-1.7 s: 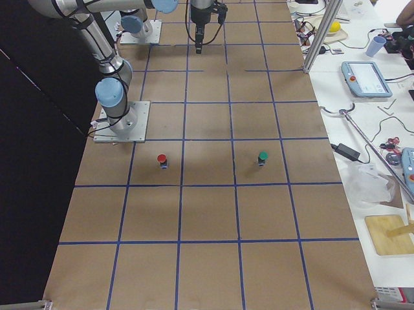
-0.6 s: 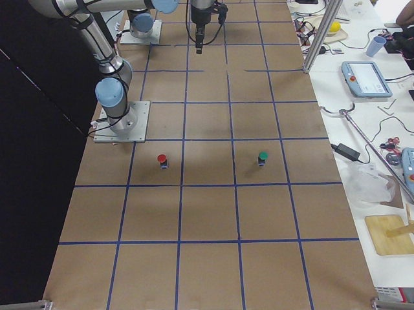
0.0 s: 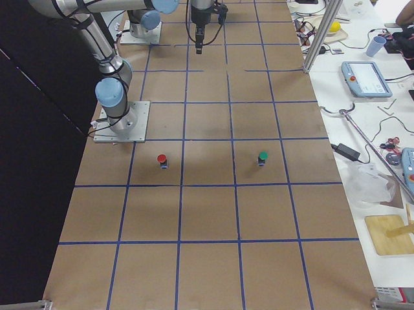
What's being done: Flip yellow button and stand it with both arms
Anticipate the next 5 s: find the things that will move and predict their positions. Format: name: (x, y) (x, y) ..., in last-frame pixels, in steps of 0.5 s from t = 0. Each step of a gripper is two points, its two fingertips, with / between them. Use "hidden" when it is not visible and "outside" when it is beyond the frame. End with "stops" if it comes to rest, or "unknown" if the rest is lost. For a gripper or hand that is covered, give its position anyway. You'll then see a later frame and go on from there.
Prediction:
robot's left gripper: outside/(218, 3) outside/(216, 6) (213, 4)/(214, 9) (212, 6)/(214, 11) (215, 9)/(215, 12) (215, 8)/(216, 10) (215, 3)/(215, 5) (215, 7)/(215, 7) (218, 9)/(217, 6) outside outside
robot's right gripper: (201, 41)/(199, 54) (201, 41)/(199, 54) (201, 41)/(199, 54) (201, 41)/(199, 54) (201, 41)/(199, 54) (201, 41)/(199, 54) (201, 41)/(199, 54) (205, 35)/(199, 49) (214, 19)/(202, 33) (224, 11)/(208, 22) (227, 0)/(209, 9)

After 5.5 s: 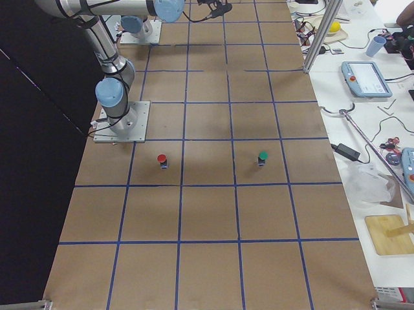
yellow push button: hidden hidden hidden hidden hidden hidden hidden hidden (199, 35) (201, 69) (205, 97)
robot's left gripper: outside outside outside outside outside outside outside outside (220, 5)/outside (225, 6)/(225, 3) outside
robot's right gripper: outside/(207, 3) outside/(203, 4) outside/(199, 2) outside outside outside outside (214, 6)/(207, 10) (216, 38)/(209, 43) (209, 73)/(202, 78) (207, 95)/(204, 102)

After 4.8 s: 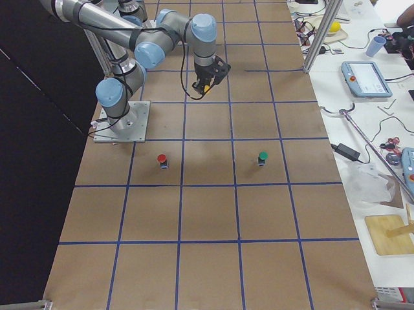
yellow push button: (202, 88) (208, 109) (213, 129) (218, 141) (217, 147) (215, 152) (213, 157) stops
robot's right gripper: (207, 87)/(202, 93) (210, 105)/(209, 112) (216, 121)/(219, 128) (220, 135)/(226, 140) (218, 141)/(225, 145) (213, 148)/(220, 150) (211, 151)/(218, 153) (210, 152)/(217, 155) (206, 151)/(219, 156) (205, 151)/(220, 160) (208, 144)/(221, 158)

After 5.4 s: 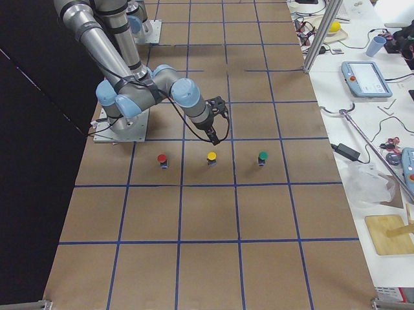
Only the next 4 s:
robot's right gripper: (208, 125)/(216, 142) (211, 105)/(210, 122) (217, 79)/(209, 95) (215, 53)/(207, 66) (211, 45)/(204, 57) (208, 49)/(203, 60) (214, 48)/(211, 60) (217, 44)/(214, 55) (210, 43)/(205, 54)

